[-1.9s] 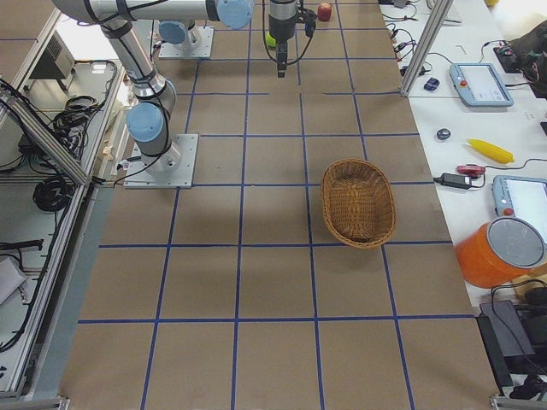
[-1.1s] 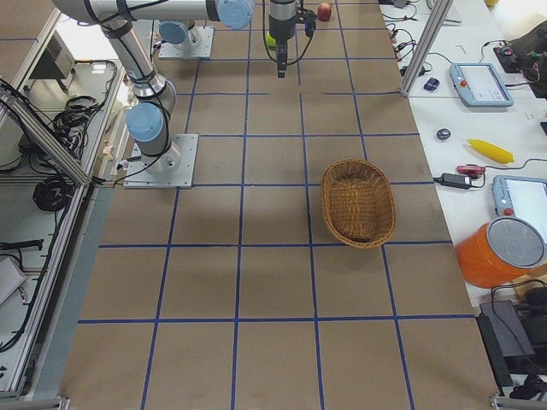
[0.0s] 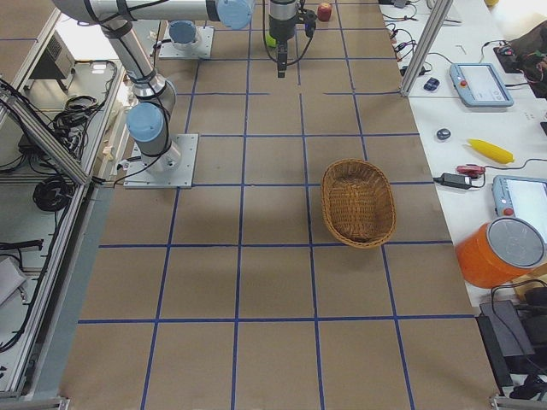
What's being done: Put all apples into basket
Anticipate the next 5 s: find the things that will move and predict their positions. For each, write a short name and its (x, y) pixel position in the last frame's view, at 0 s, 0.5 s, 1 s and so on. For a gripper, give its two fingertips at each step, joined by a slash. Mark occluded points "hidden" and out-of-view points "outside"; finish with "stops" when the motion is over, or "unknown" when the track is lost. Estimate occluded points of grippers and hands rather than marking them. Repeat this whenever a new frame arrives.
green apple: (273, 38) (273, 38) (273, 38) (275, 40) (282, 47) (290, 54) (294, 63) (297, 73) (299, 83) (300, 87) (300, 87)
robot's left gripper: (279, 16)/(278, 27) (277, 28)/(275, 38) (278, 31)/(275, 42) (278, 33)/(277, 42) (286, 30)/(290, 39) (291, 47)/(300, 54) (295, 65)/(305, 72) (295, 78)/(306, 85) (295, 73)/(306, 82) (299, 42)/(306, 51) (298, 5)/(300, 16)
robot's right gripper: (281, 60)/(281, 77) (281, 60)/(281, 77) (281, 60)/(281, 78) (281, 60)/(281, 78) (279, 62)/(280, 80) (280, 63)/(280, 81) (281, 63)/(281, 81) (283, 71)/(284, 89) (289, 73)/(289, 91) (299, 75)/(301, 92) (304, 70)/(310, 87)

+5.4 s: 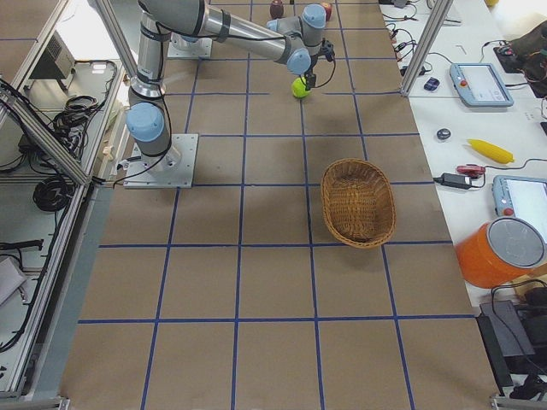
green apple: (300, 87) (300, 87) (300, 87) (302, 89) (319, 97) (339, 112) (346, 156) (354, 200) (359, 227) stops
dark purple apple: (277, 9) (277, 9) (277, 9) (277, 9) (279, 10) (282, 13) (287, 32) (292, 51) (296, 69) (296, 84) (296, 84)
robot's left gripper: outside/(292, 4) outside/(283, 4) outside/(278, 6) (280, 6)/(277, 14) (280, 7)/(278, 13) (285, 10)/(285, 18) (290, 23)/(293, 32) (293, 45)/(300, 53) (294, 70)/(302, 77) (294, 82)/(303, 88) (298, 67)/(307, 75)
robot's right gripper: (301, 74)/(307, 90) (297, 75)/(303, 92) (297, 79)/(303, 95) (300, 82)/(305, 96) (311, 79)/(316, 94) (341, 107)/(342, 125) (351, 159)/(351, 178) (357, 213)/(361, 232) (358, 218)/(363, 239) (358, 203)/(363, 226) (350, 161)/(357, 182)

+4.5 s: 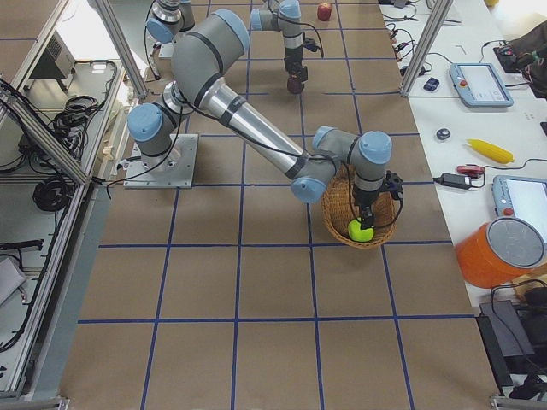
dark purple apple: (296, 84) (296, 84) (297, 85) (297, 85) (297, 85) (297, 85) (297, 85) (297, 85) (305, 81) (317, 100) (333, 139)
robot's left gripper: (294, 82)/(303, 88) (297, 68)/(307, 76) (304, 33)/(312, 41) (311, 3)/(315, 11) outside outside/(326, 1) outside/(327, 5) outside/(326, 7) (324, 3)/(324, 12) stops
robot's right gripper: (358, 204)/(363, 227) (350, 162)/(357, 183) (339, 103)/(345, 121) (320, 64)/(320, 81) (306, 63)/(303, 78) (304, 69)/(301, 84) (299, 76)/(296, 90) (299, 79)/(296, 92) (305, 75)/(303, 87) (327, 75)/(324, 88) (349, 121)/(349, 136)

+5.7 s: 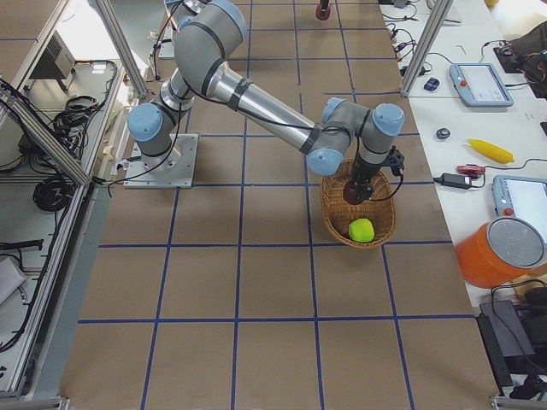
dark purple apple: (355, 193) (353, 198) (352, 202) stops
red apple: (323, 12) (318, 22) (313, 33) (312, 55) hidden hidden hidden (301, 85) stops
robot's left gripper: (321, 9)/(323, 15) (313, 16)/(316, 23) (310, 29)/(315, 38) (308, 53)/(314, 62) (299, 75)/(306, 85) (296, 76)/(304, 87) (296, 57)/(303, 68) (288, 19)/(291, 30) outside outside outside
robot's right gripper: (354, 184)/(358, 201) (352, 191)/(355, 208) (351, 194)/(354, 211) (354, 192)/(357, 212) (346, 161)/(350, 183) (340, 128)/(345, 148) (335, 102)/(340, 121) (324, 71)/(326, 89) (309, 65)/(308, 81) (304, 67)/(300, 82) (302, 74)/(298, 88)

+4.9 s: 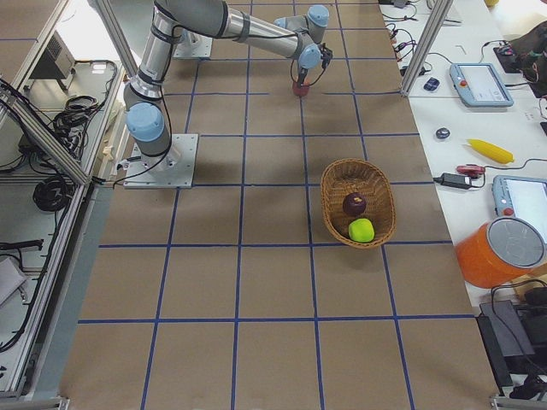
red apple: (301, 85) (301, 85) (304, 86) (325, 95) (344, 111) (354, 156) (353, 173) (353, 178) (355, 181) stops
robot's right gripper: (303, 73)/(299, 87) (301, 79)/(298, 93) (304, 80)/(301, 91) (325, 73)/(321, 86) (344, 106)/(342, 120) (353, 150)/(354, 166) (352, 170)/(353, 186) (350, 173)/(351, 189) (351, 168)/(352, 188) (338, 120)/(340, 139) (306, 64)/(307, 80)

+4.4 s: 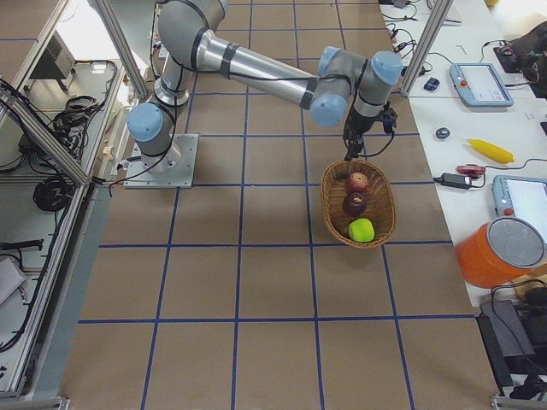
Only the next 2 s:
robot's right gripper: (346, 142)/(347, 162) (316, 74)/(317, 91) (290, 62)/(290, 79) stops

